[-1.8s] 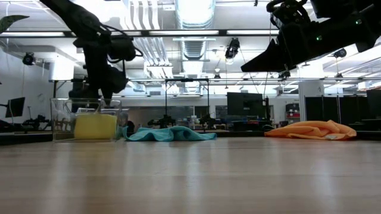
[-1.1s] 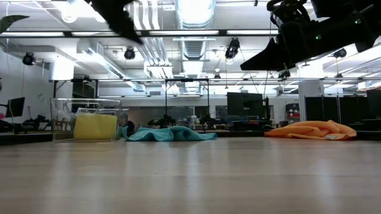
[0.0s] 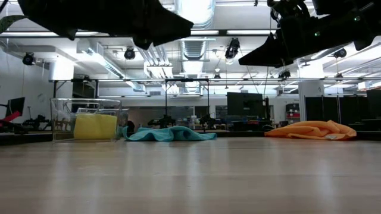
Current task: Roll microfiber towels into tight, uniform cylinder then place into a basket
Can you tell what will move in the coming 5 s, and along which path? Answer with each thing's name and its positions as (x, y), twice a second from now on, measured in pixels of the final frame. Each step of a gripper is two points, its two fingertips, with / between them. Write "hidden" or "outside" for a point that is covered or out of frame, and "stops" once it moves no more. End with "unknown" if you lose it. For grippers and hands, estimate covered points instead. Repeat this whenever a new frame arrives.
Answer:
robot's left gripper: (191, 32)/(194, 26) (185, 24)/(187, 16) (185, 26)/(187, 19) (180, 30)/(181, 23) (179, 37)/(180, 30) (179, 38)/(180, 31) (179, 40)/(180, 34) (179, 43)/(180, 37) stops
robot's right gripper: (239, 63)/(239, 63) (239, 63)/(239, 63) (239, 63)/(239, 63) (239, 63)/(239, 63) (239, 63)/(239, 63) (229, 16)/(229, 16) (250, 83)/(251, 82) (339, 111)/(340, 101) (339, 126)/(346, 120) (344, 140)/(351, 134) (344, 143)/(350, 139)

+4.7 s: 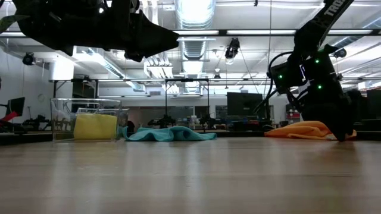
orange microfiber towel: (312, 130) (312, 130) (312, 130) (312, 130) (312, 130) (305, 129) (281, 119) (256, 109) (234, 102) (219, 99) (222, 103)
robot's left gripper: (179, 43)/(180, 37) (179, 45)/(179, 39) (179, 46)/(179, 40) (179, 46)/(179, 40) (179, 46)/(179, 41) (170, 42)/(169, 36) (171, 50)/(170, 45) (171, 55)/(170, 51) (183, 66)/(184, 64) (180, 75)/(182, 75) (200, 96)/(205, 98)
robot's right gripper: (345, 143)/(351, 137) (343, 143)/(347, 140) (346, 141)/(347, 140) (350, 144)/(355, 141) (350, 145)/(351, 145) (315, 126)/(315, 126) (262, 44)/(262, 44) (239, 42)/(239, 42) outside (242, 18)/(242, 18) (241, 34)/(241, 34)

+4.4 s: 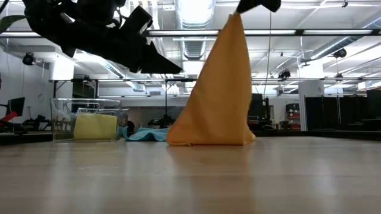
orange microfiber towel: (218, 99) (221, 102) (224, 106) (229, 107) (234, 108) (241, 124) (246, 131) (247, 132) (246, 132) stops
robot's left gripper: (180, 70)/(181, 70) (196, 89)/(201, 90) (213, 103)/(219, 106) (197, 120)/(202, 125) (184, 99)/(184, 99) (187, 86)/(187, 86) (205, 110)/(205, 110) (196, 122)/(199, 116) (192, 127)/(197, 116) (195, 138)/(201, 127) (195, 130)/(199, 115)
robot's right gripper: (239, 13)/(239, 13) (243, 35)/(243, 35) (240, 33)/(240, 33) outside (259, 8)/(259, 8) (290, 61)/(290, 61) (296, 82)/(296, 82) (289, 90)/(289, 90) (278, 88)/(278, 88) (275, 86)/(275, 86) (275, 87)/(275, 87)

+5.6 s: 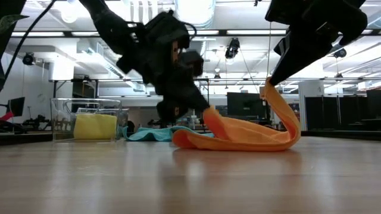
orange microfiber towel: (243, 130) (221, 92) (216, 71) (242, 79) (296, 82) (259, 92) (251, 96) (251, 97) (251, 97) (250, 96) (249, 95)
robot's left gripper: (206, 110)/(206, 110) (187, 30)/(187, 30) (168, 13)/(168, 13) (166, 5)/(166, 5) (180, 19)/(180, 19) (208, 53)/(208, 53) (204, 73)/(206, 72) (207, 98)/(218, 103) (212, 94)/(225, 93) (216, 85)/(230, 83) (204, 90)/(220, 91)
robot's right gripper: (271, 83)/(271, 83) (255, 38)/(255, 38) (264, 8)/(264, 8) (277, 4)/(277, 4) (277, 0)/(277, 0) (260, 7)/(260, 7) (257, 9)/(257, 9) stops

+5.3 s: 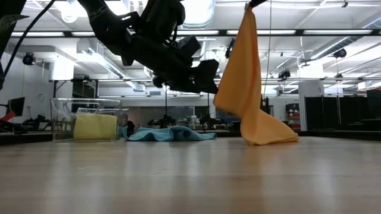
orange microfiber towel: (248, 94) (248, 93) (247, 92) (245, 87) (241, 74) (238, 67) (241, 84) (252, 100) (238, 133) (245, 144) (243, 148)
robot's left gripper: (201, 91)/(217, 91) (207, 102)/(224, 103) (213, 98)/(223, 99) (203, 84)/(203, 84) (189, 25)/(189, 25) (199, 14)/(199, 14) (200, 35)/(200, 35) (155, 82)/(155, 82) (143, 45)/(143, 45) (138, 71)/(138, 71) (123, 75)/(123, 75)
robot's right gripper: (252, 6)/(252, 6) (246, 3)/(246, 3) (247, 4)/(247, 4) (254, 10)/(254, 10) (278, 23)/(278, 23) outside (290, 22)/(290, 22) (363, 53)/(363, 53) outside outside outside

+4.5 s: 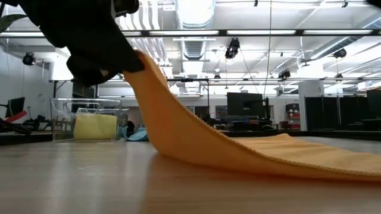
orange microfiber towel: (245, 144) (243, 148) (240, 152) (240, 152) (240, 152) (242, 152) (244, 137) (246, 123) (247, 120) (244, 132) (242, 138)
robot's left gripper: (138, 71)/(138, 71) (123, 75)/(123, 75) (118, 104)/(118, 104) (117, 105)/(117, 105) (117, 106)/(117, 106) (117, 106)/(117, 106) (85, 90)/(85, 90) (117, 64)/(117, 64) (151, 100)/(151, 100) (154, 114)/(154, 114) (157, 125)/(157, 125)
robot's right gripper: outside outside outside outside outside outside outside outside (338, 82)/(338, 82) (317, 108)/(317, 108) (306, 120)/(306, 120)

